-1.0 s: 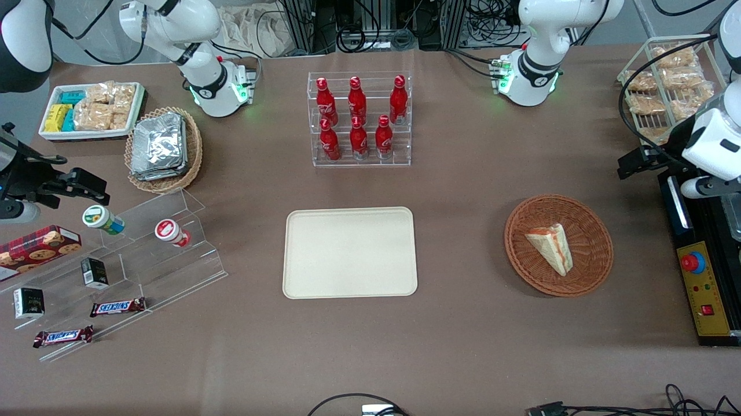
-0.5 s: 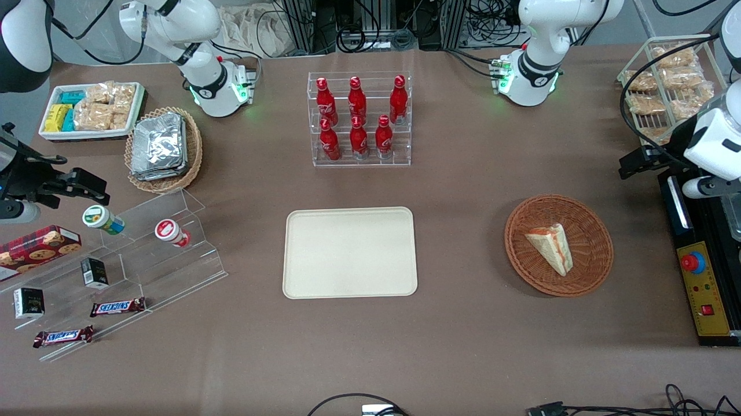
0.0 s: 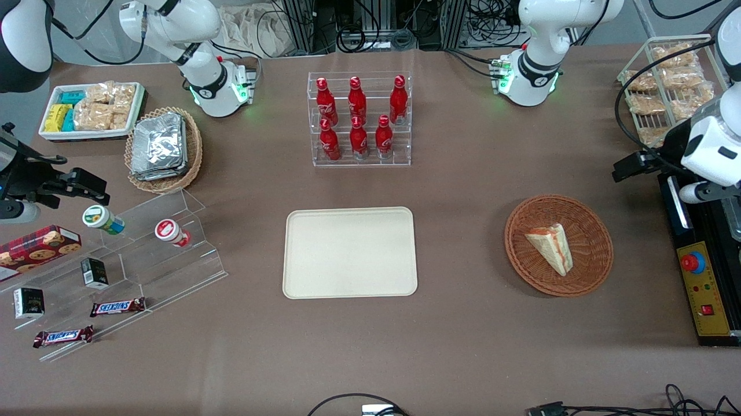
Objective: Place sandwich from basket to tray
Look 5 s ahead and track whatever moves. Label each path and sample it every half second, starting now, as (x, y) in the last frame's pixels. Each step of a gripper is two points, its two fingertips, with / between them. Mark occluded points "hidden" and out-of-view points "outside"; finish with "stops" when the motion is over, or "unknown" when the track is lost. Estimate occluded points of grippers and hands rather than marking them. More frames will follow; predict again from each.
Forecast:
triangular sandwich: (552, 247) (552, 247) (552, 247) (552, 247) (550, 247) (532, 247) (513, 247) (469, 247) (425, 244) hidden hidden
gripper: (616, 178)/(658, 168) (592, 213)/(625, 195) (567, 237)/(594, 220) (553, 250)/(578, 232) (544, 253)/(565, 239) (545, 251)/(554, 246) (523, 242)/(530, 242) (463, 246)/(470, 246) (416, 240)/(423, 241) (404, 250)/(410, 250) (402, 254)/(408, 254)

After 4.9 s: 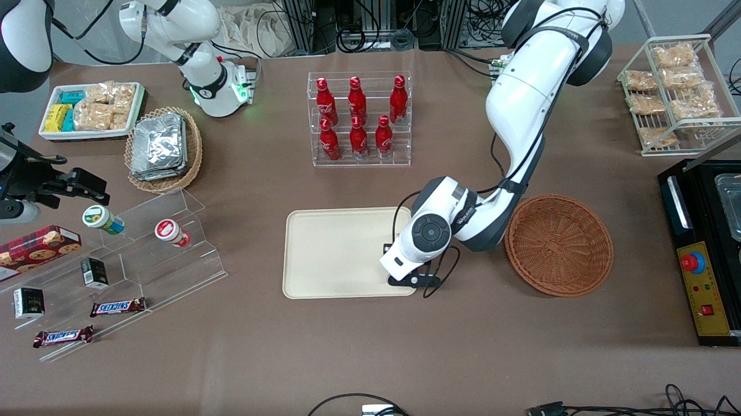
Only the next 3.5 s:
gripper: (402, 254)/(408, 254) (394, 255)/(416, 255) (401, 257)/(435, 255) (504, 223)/(546, 214) (599, 170)/(647, 166) (606, 161)/(651, 159) (601, 155)/(647, 152) (598, 154)/(645, 152)

